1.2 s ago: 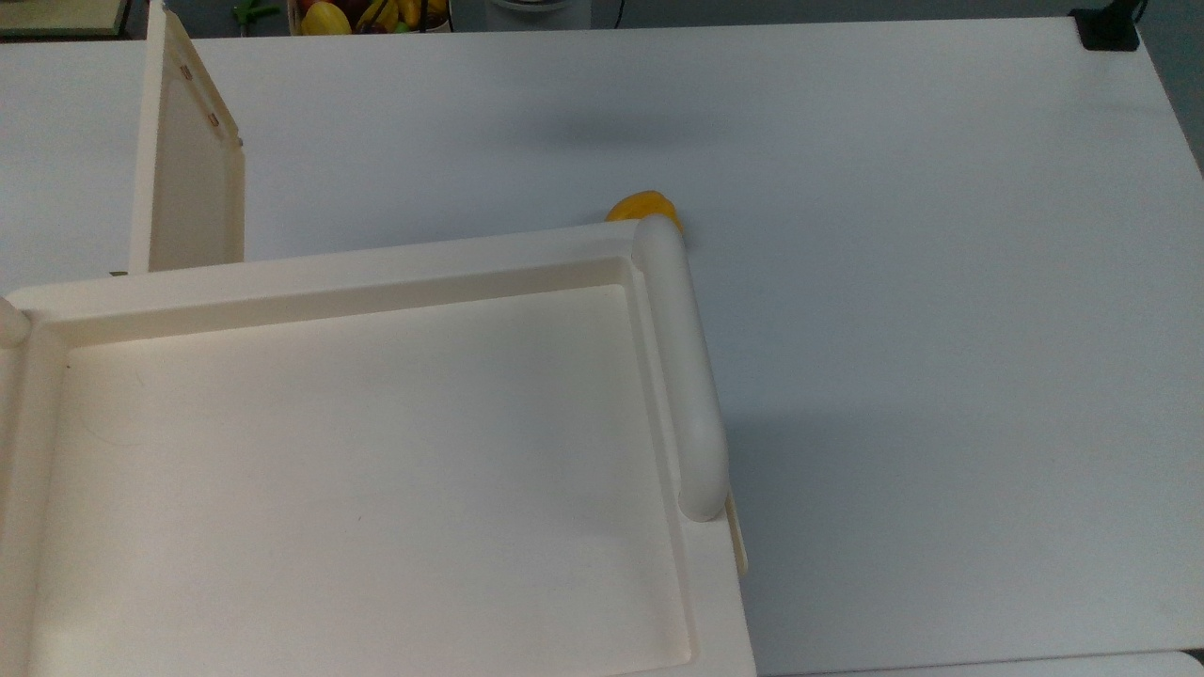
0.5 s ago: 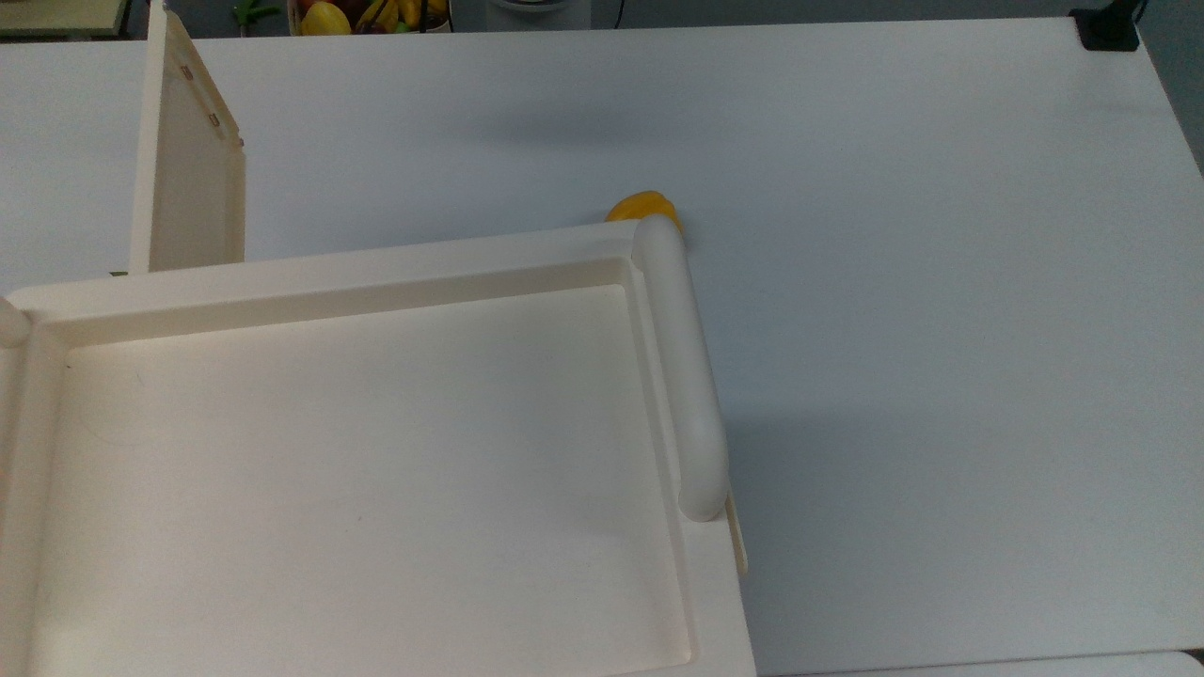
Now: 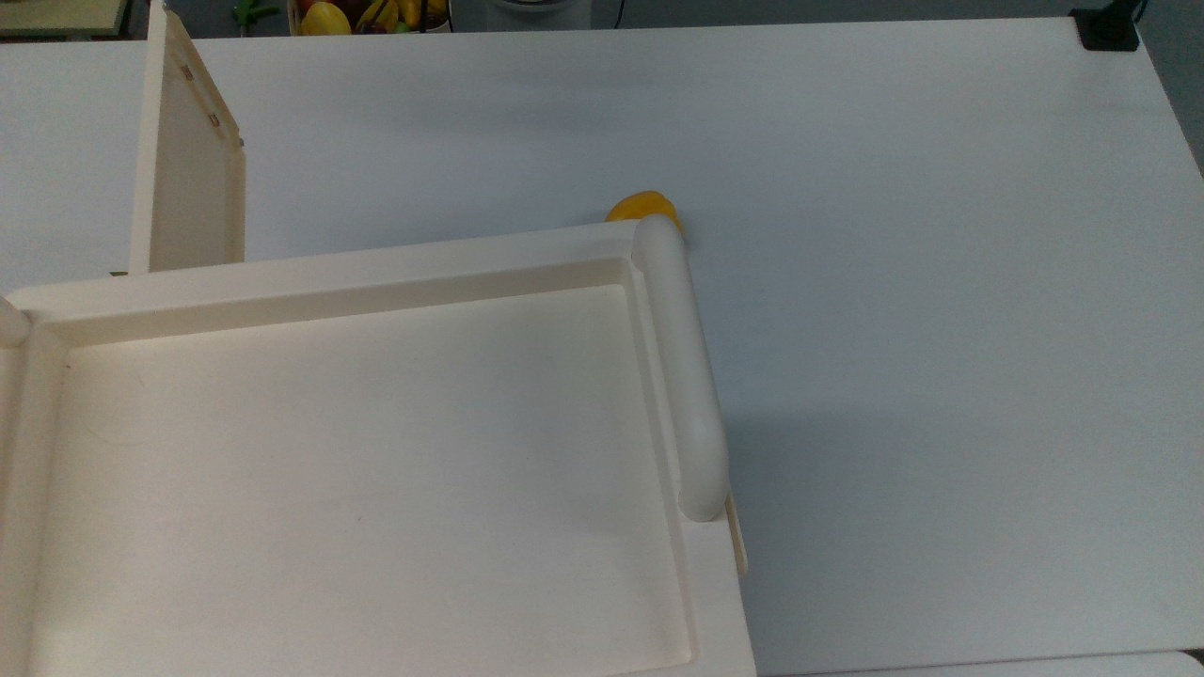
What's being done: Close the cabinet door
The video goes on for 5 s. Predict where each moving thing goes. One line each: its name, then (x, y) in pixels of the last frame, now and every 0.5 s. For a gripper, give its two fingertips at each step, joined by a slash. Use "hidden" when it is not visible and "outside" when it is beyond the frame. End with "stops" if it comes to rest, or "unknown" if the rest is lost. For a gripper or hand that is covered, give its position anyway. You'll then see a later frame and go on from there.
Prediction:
cream cabinet door: (192, 211) (192, 211) (192, 211) (213, 211) (269, 218) (330, 251) hidden hidden hidden hidden hidden
gripper: outside outside (96, 78)/(97, 78) (154, 130)/(154, 130) (275, 166)/(276, 166) (367, 214)/(368, 214) (397, 301)/(398, 301) (406, 339)/(407, 338) (402, 350)/(402, 350) (397, 237)/(408, 235) (351, 40)/(435, 41)

